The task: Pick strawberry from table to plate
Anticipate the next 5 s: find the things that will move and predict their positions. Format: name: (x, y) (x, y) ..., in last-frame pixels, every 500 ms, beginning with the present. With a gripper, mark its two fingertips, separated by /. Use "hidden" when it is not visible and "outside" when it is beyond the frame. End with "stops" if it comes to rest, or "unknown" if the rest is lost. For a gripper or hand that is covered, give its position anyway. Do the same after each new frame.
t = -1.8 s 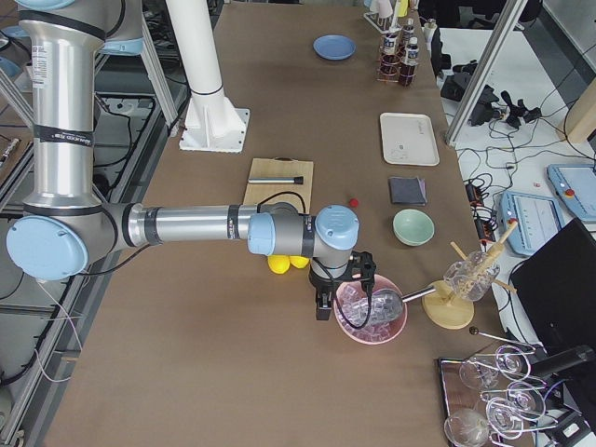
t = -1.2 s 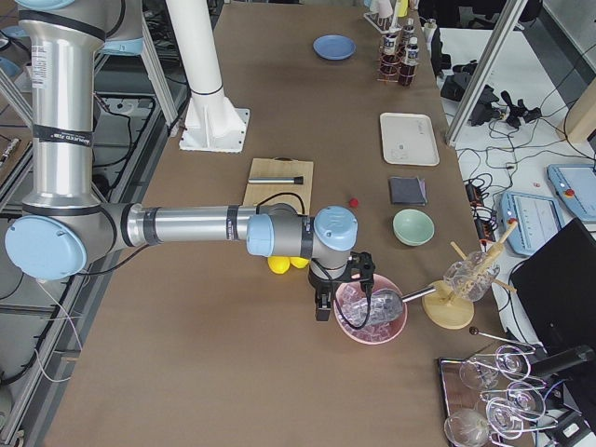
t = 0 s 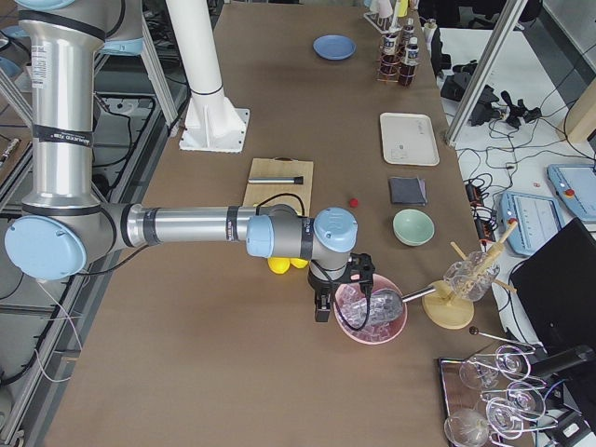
blue plate: (334, 47) (334, 47) (334, 47) (334, 47) (334, 47) (334, 47) (334, 47) (334, 47) (334, 48) (334, 50) (340, 58)
left gripper: outside outside outside outside outside (341, 32)/(341, 28) (339, 34)/(339, 31) (336, 39)/(336, 35) (337, 39)/(337, 36) (337, 39)/(337, 38) (341, 47)/(341, 46)
right gripper: (321, 321)/(322, 311) (332, 312)/(332, 302) (343, 302)/(343, 293) (359, 282)/(359, 273) (360, 266)/(360, 258) (355, 253)/(355, 246) (353, 248)/(353, 240) (353, 248)/(353, 240) (353, 248)/(353, 241) (353, 248)/(353, 241) (355, 242)/(355, 235)

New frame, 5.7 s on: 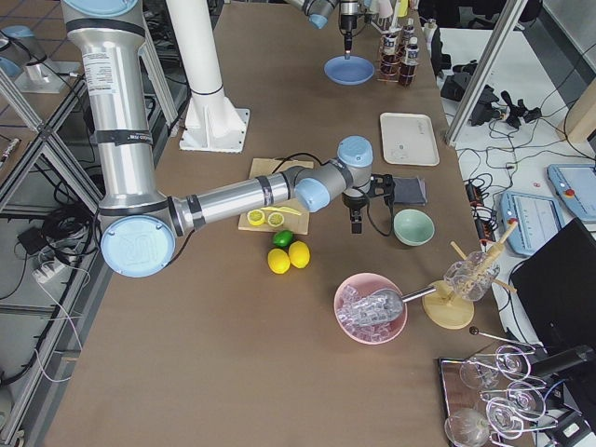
blue plate: (349, 70) (344, 101) (339, 117) (334, 123) (331, 129) stops
left gripper: (347, 59)/(347, 57) (341, 88)/(341, 86) (336, 102)/(336, 100) (332, 108)/(332, 106) (331, 105)/(331, 102) (340, 67)/(340, 63) (349, 29)/(349, 25) outside outside outside outside
right gripper: (357, 233)/(357, 226) (359, 226)/(359, 219) (359, 223)/(359, 216) (358, 222)/(358, 216) (356, 220)/(356, 214) (353, 214)/(353, 208) (349, 209)/(350, 202) (350, 209)/(351, 202) stops

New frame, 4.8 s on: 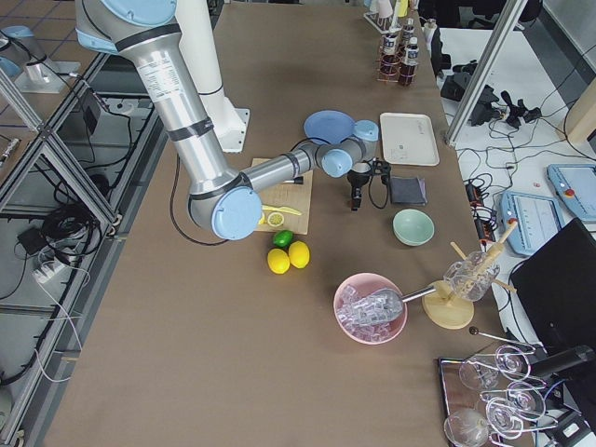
right gripper: (354, 210)/(355, 205) (355, 205)/(356, 200) (355, 197)/(356, 193) (344, 170)/(345, 166) (333, 143)/(334, 139) (327, 128)/(328, 124) (329, 131)/(330, 126) (330, 133)/(331, 129) (335, 134)/(336, 129) (351, 144)/(352, 139) (374, 184)/(376, 178)

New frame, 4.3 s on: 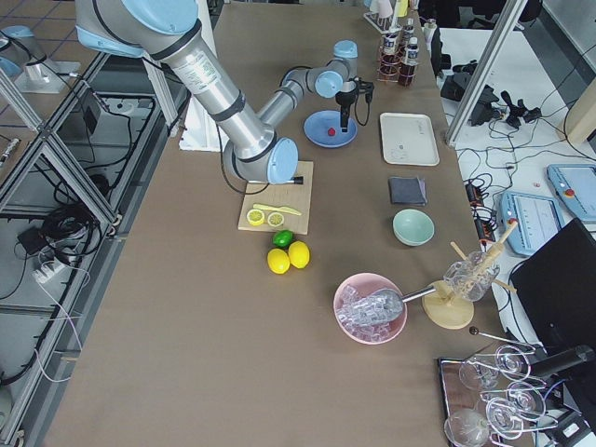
right gripper: (344, 131)/(345, 127) (367, 171)/(369, 166) (386, 215)/(388, 208) (360, 284)/(370, 280) (352, 295)/(362, 292) (345, 306)/(355, 304) (339, 314)/(349, 313) stops

